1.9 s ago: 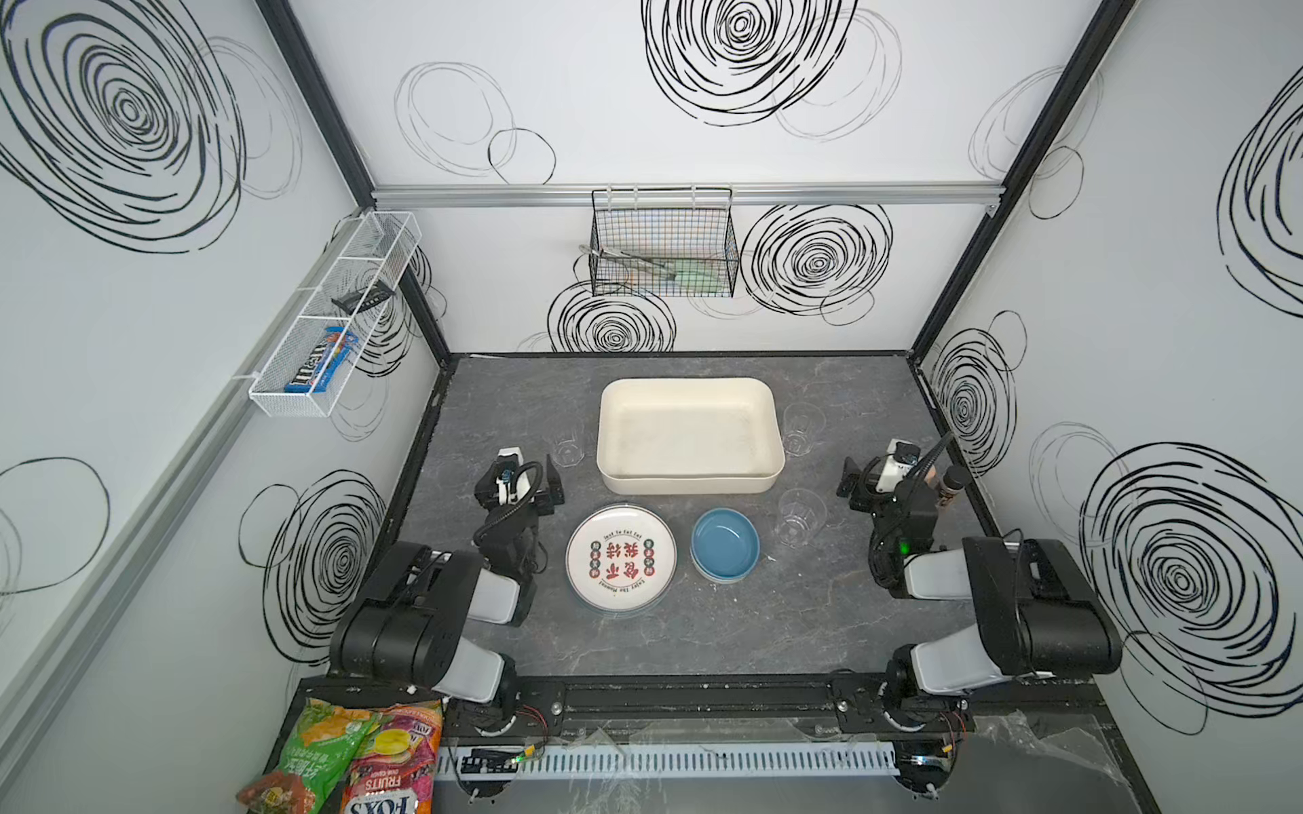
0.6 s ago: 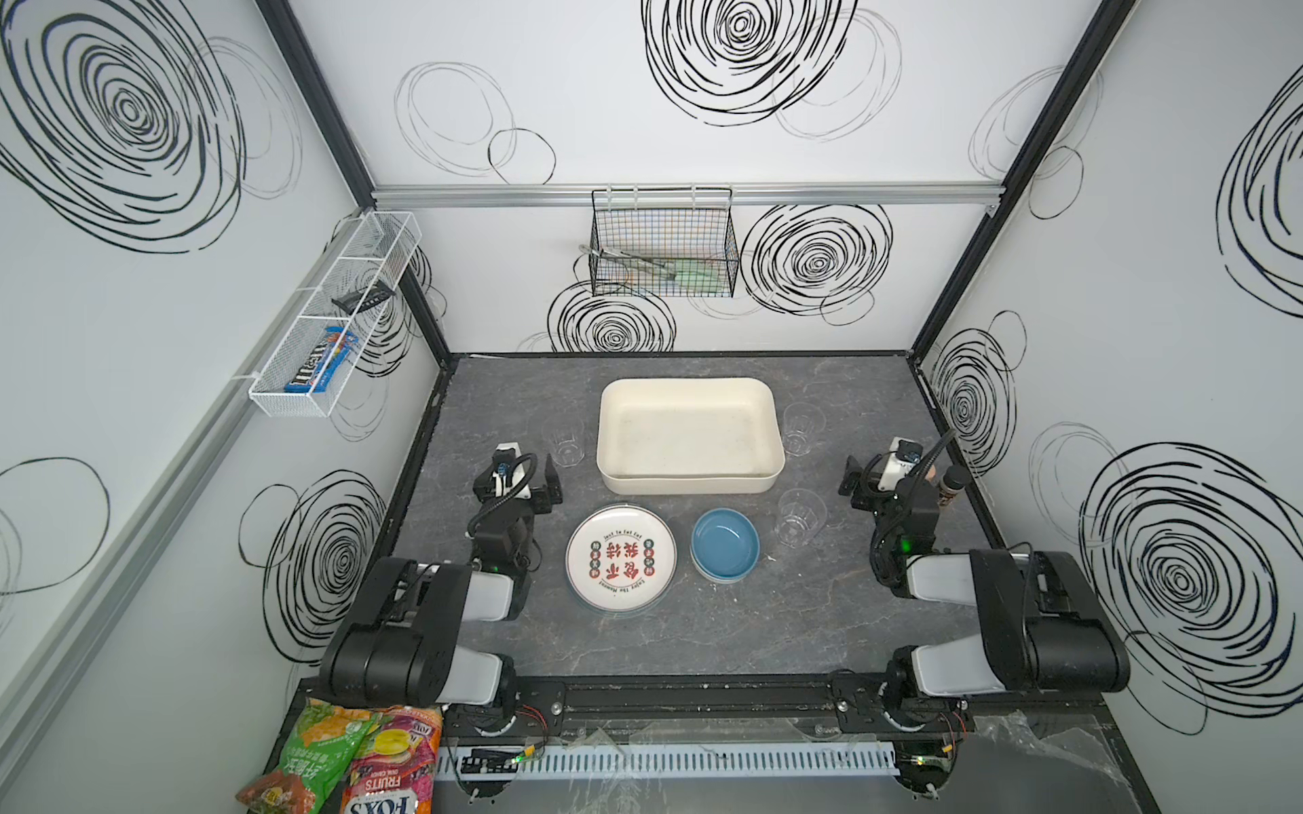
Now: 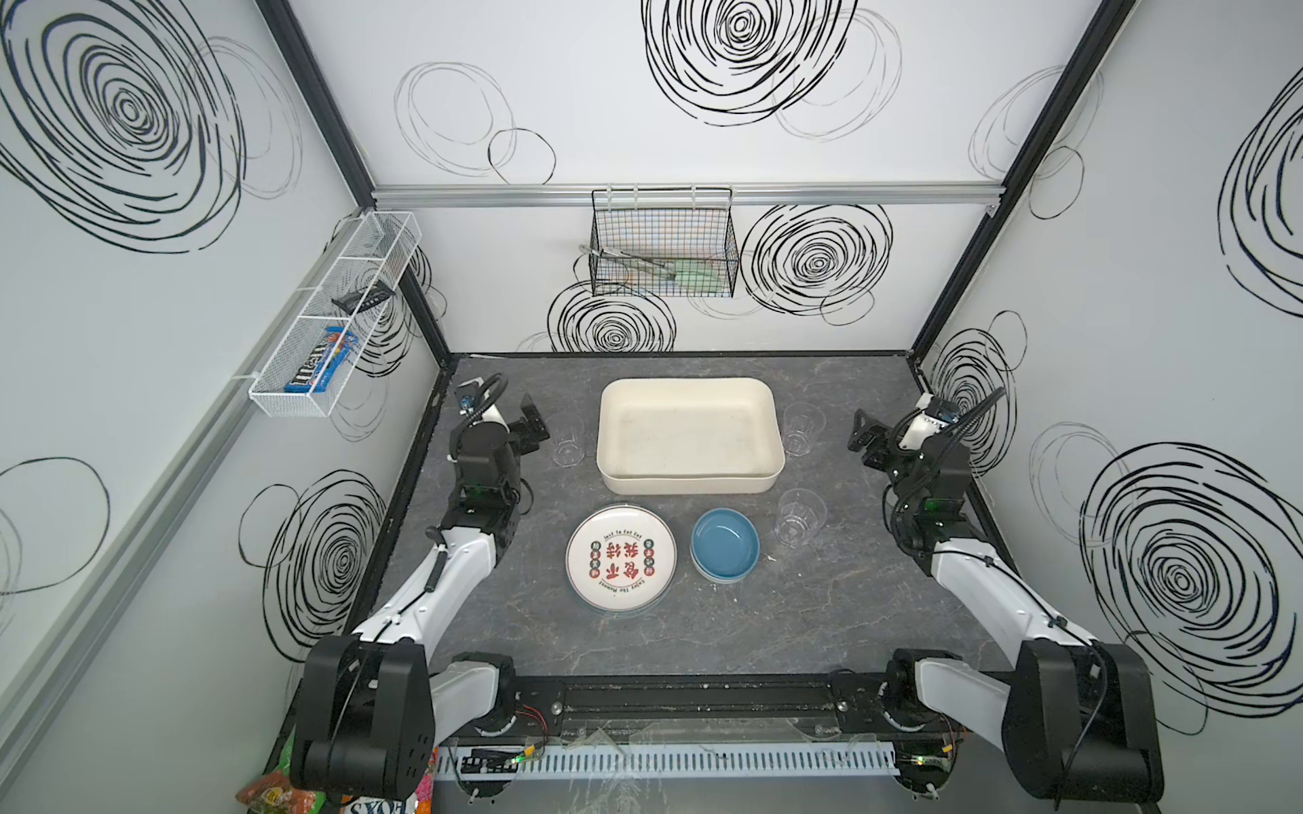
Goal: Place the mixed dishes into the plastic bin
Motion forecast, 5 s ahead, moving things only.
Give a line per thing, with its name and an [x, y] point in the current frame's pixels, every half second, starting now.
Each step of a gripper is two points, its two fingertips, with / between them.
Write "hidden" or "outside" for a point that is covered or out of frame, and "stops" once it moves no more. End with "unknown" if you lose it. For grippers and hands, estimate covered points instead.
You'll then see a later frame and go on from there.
robot's left gripper: [473, 409]/[522, 392] [498, 444]/[530, 419] [532, 519]/[557, 497] [558, 576]/[581, 550] [567, 585]/[586, 561] [570, 588]/[587, 566] stops
robot's right gripper: [859, 412]/[903, 428] [874, 410]/[893, 435] [782, 425]/[795, 432] [672, 482]/[693, 478] [642, 517]/[666, 508] [640, 528]/[665, 517] [637, 531]/[664, 518] [638, 529]/[662, 517] [640, 529]/[658, 520] [639, 531]/[656, 522] [636, 536]/[651, 529]

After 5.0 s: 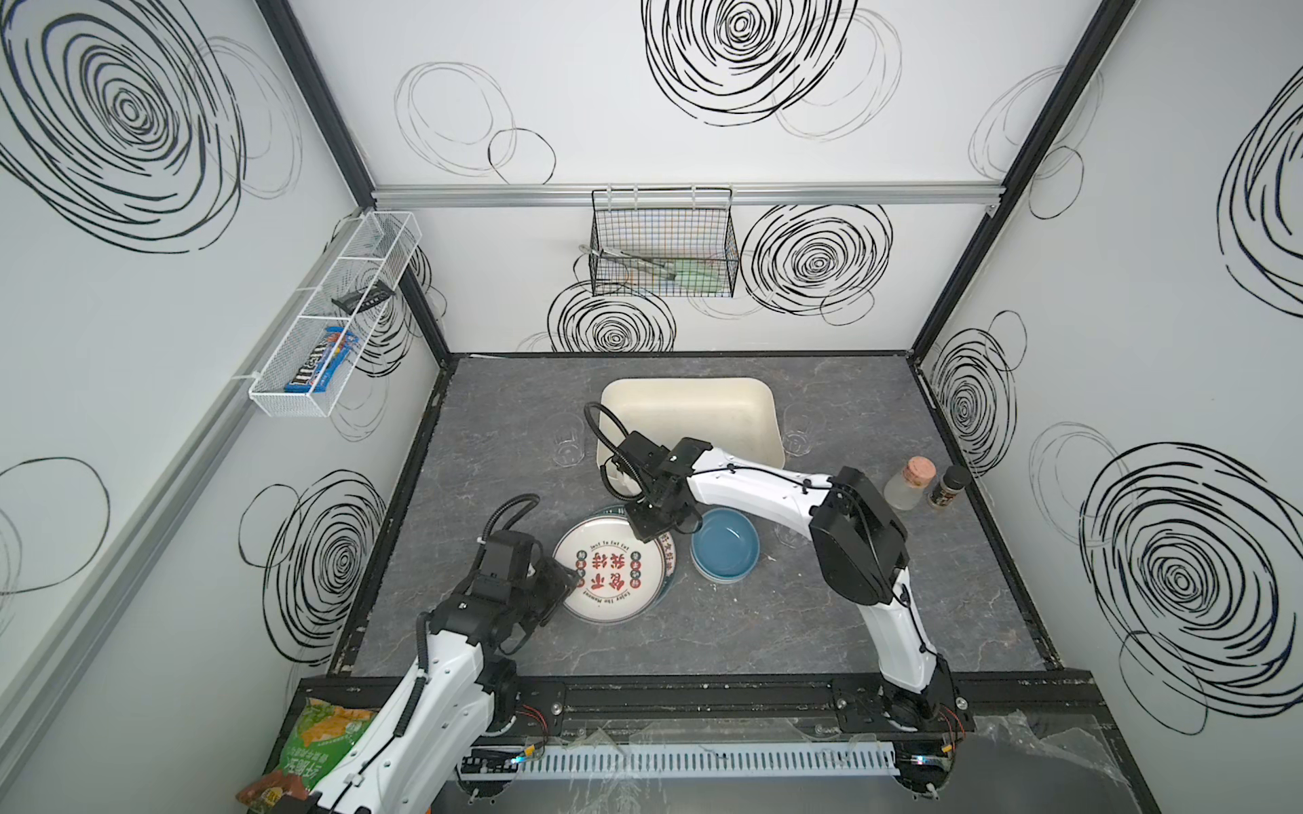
white plate with red characters: [609, 568] [607, 570] [608, 561] [612, 542] [620, 517] [638, 488] [650, 479] [655, 456] [661, 432] stops
robot's left gripper: [568, 590]/[581, 573] [568, 584]/[576, 574] [572, 569]/[574, 567] [574, 552]/[576, 551] [580, 528]/[581, 527] [598, 500]/[599, 499] [610, 492]/[611, 491] [599, 492]/[606, 478] [587, 519]/[599, 500] [580, 535]/[594, 515] [578, 539]/[593, 519]
robot's right gripper: [636, 537]/[651, 529] [636, 539]/[650, 532] [633, 539]/[649, 531] [636, 506]/[656, 498] [670, 476]/[691, 474] [685, 462]/[702, 466] [687, 458]/[691, 459] [698, 448]/[700, 449] [698, 418]/[700, 420] [690, 425]/[692, 426] [687, 430]/[689, 431]

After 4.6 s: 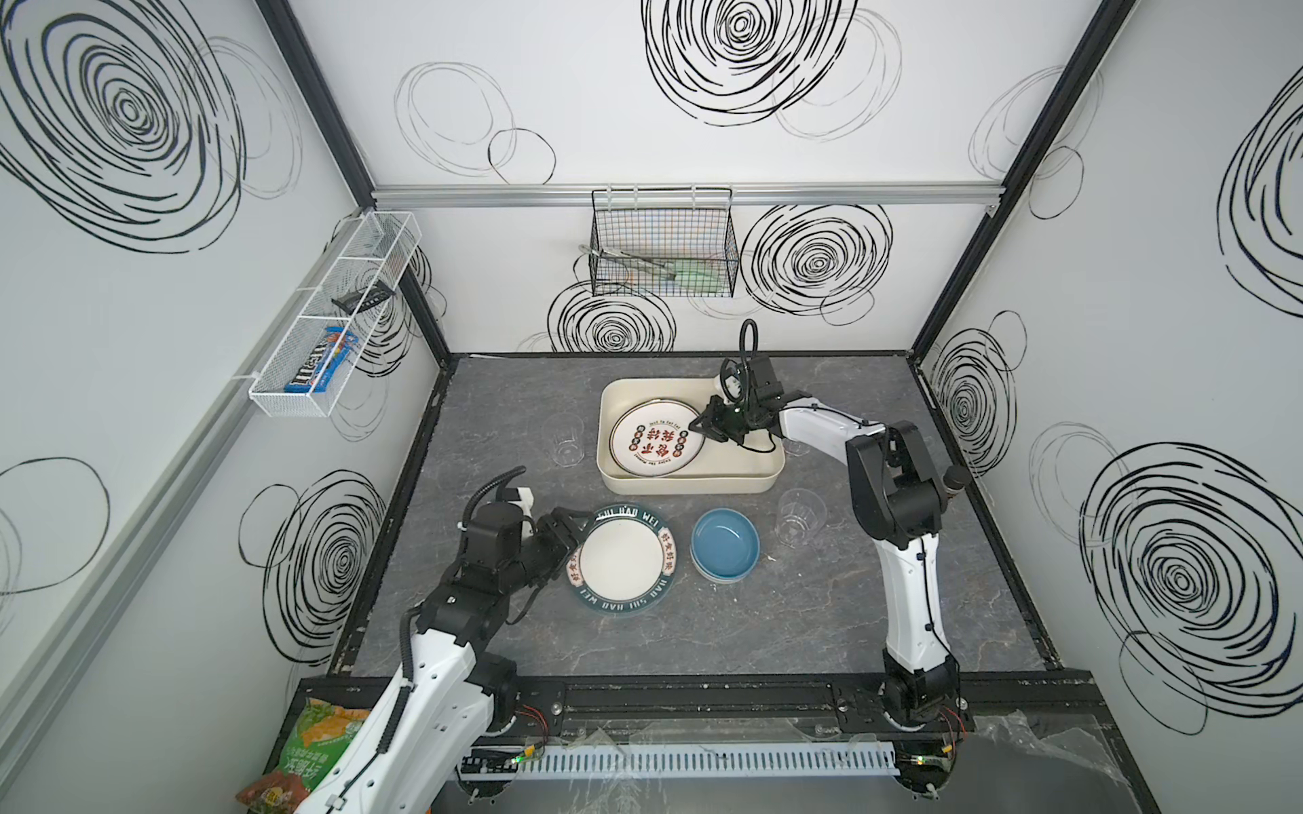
robot's left gripper: [580, 536]/[594, 516] [578, 539]/[593, 519] [577, 542]/[592, 521] [571, 547]/[588, 525] [563, 567]/[583, 543] [557, 580]/[580, 555] [560, 588]/[582, 564] stops
robot's right gripper: [690, 426]/[692, 428] [687, 430]/[689, 431] [686, 426]/[696, 433] [702, 413]/[717, 422] [689, 416]/[710, 419] [659, 489]/[685, 481] [648, 523]/[676, 511] [641, 529]/[669, 515] stops

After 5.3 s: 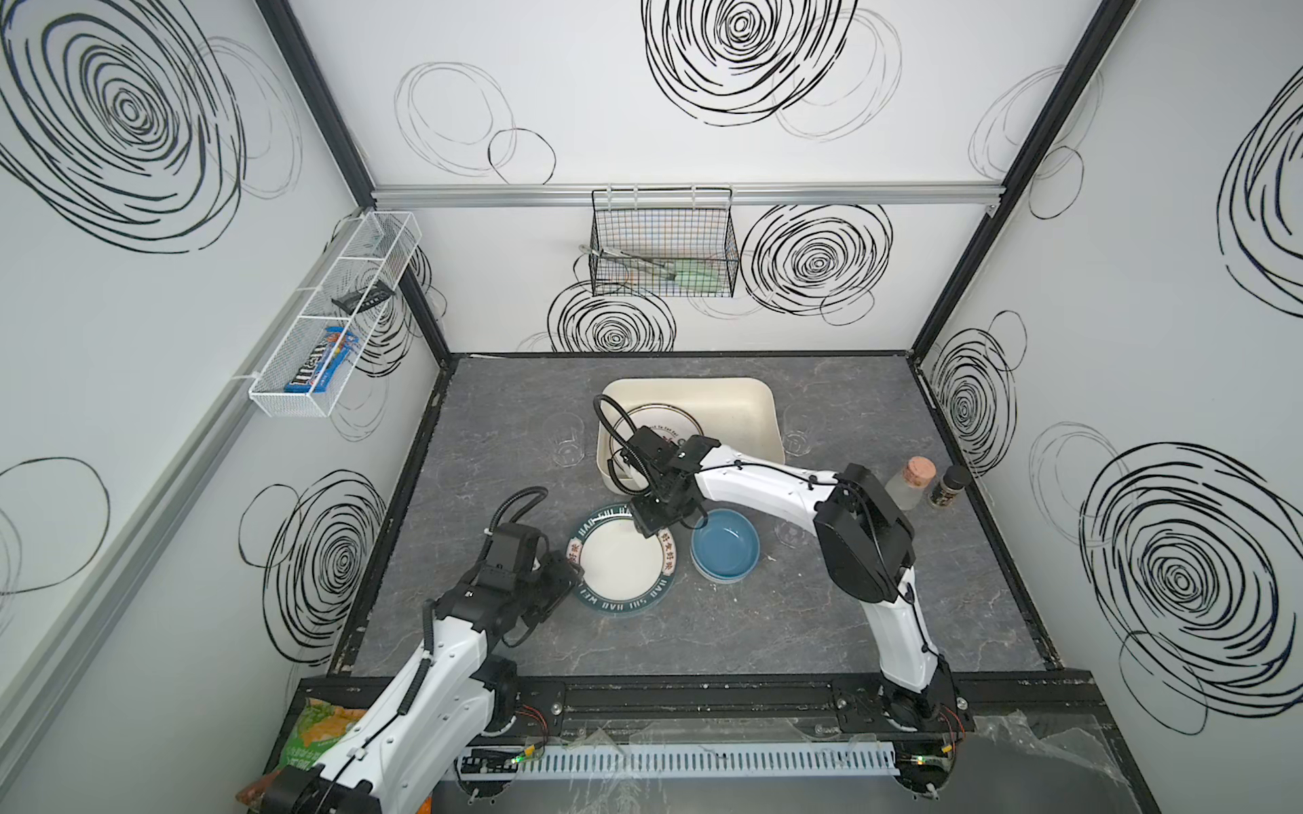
plate with green lettered rim: [621, 560] [620, 560] [618, 560] [614, 564] [611, 566] [607, 569] [605, 570] [606, 563] [608, 548] [614, 532] [634, 513]
robot's left gripper: [568, 587]/[585, 567] [569, 586]/[586, 568] [571, 589]/[587, 571] [570, 588]/[587, 569] [567, 594]/[584, 574] [567, 596]/[580, 580] [568, 591]/[574, 583] [572, 573]/[573, 571] [570, 563]/[571, 561] [572, 546]/[573, 544] [589, 524]/[590, 522]
robot's right gripper: [638, 530]/[662, 517] [640, 528]/[660, 517] [639, 530]/[658, 519] [639, 532]/[656, 523] [637, 538]/[651, 530] [637, 539]/[649, 533] [637, 539]/[648, 533] [636, 540]/[650, 532] [639, 508]/[658, 499] [666, 486]/[685, 481] [691, 470]/[710, 471]

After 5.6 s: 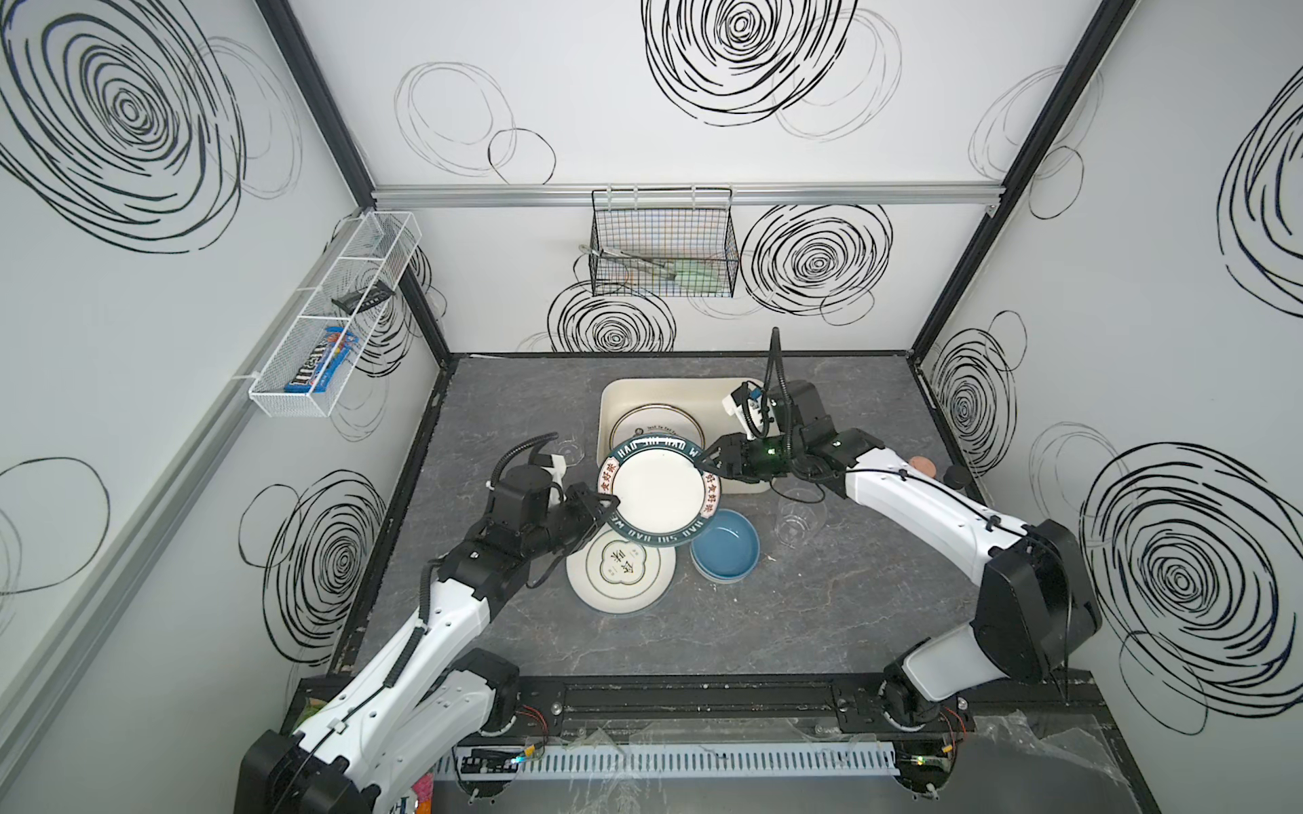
plate with green lettered rim: [660, 488] [663, 485] [670, 474] [679, 451] [675, 439] [671, 437] [668, 436] [664, 435] stops
robot's left gripper: [618, 501]/[619, 500] [624, 493]/[625, 492] [620, 496]/[629, 482] [593, 510]/[605, 493] [589, 536]/[604, 516] [589, 543]/[604, 523] [589, 547]/[605, 527] stops
robot's right gripper: [695, 464]/[708, 467] [701, 462]/[705, 463] [708, 456]/[710, 456] [718, 434]/[720, 435] [712, 426]/[714, 428] [707, 427]/[709, 428] [704, 426]/[706, 428] [698, 425]/[701, 427] [695, 424]/[702, 429] stops

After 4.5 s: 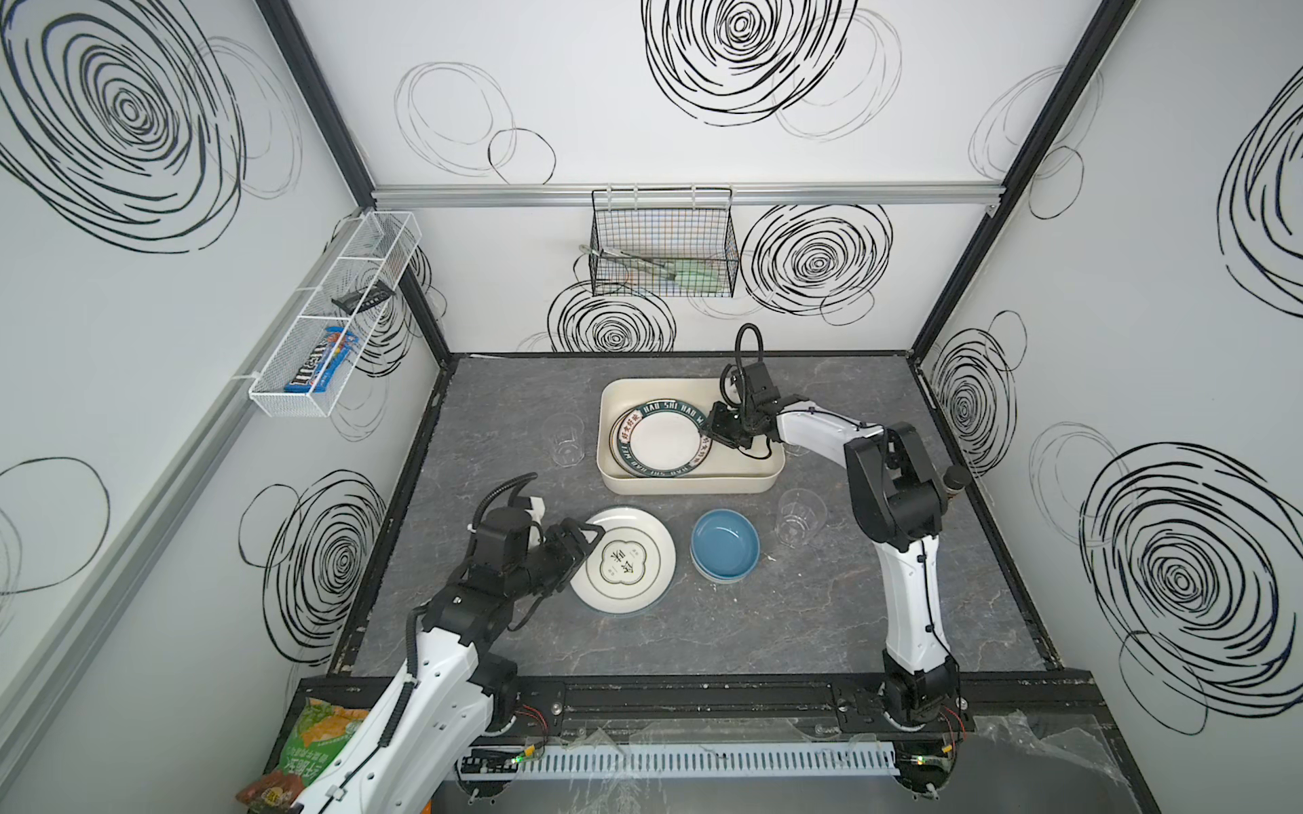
robot's left gripper: [588, 551]/[604, 530] [587, 554]/[603, 533] [583, 561]/[599, 539] [566, 577]/[586, 553] [562, 583]/[583, 559] [567, 593]/[585, 573] stops
robot's right gripper: [699, 430]/[708, 434] [692, 430]/[707, 436] [706, 426]/[722, 431] [701, 431]/[718, 433] [670, 482]/[688, 480] [647, 517]/[667, 509] [638, 523]/[660, 513] stops

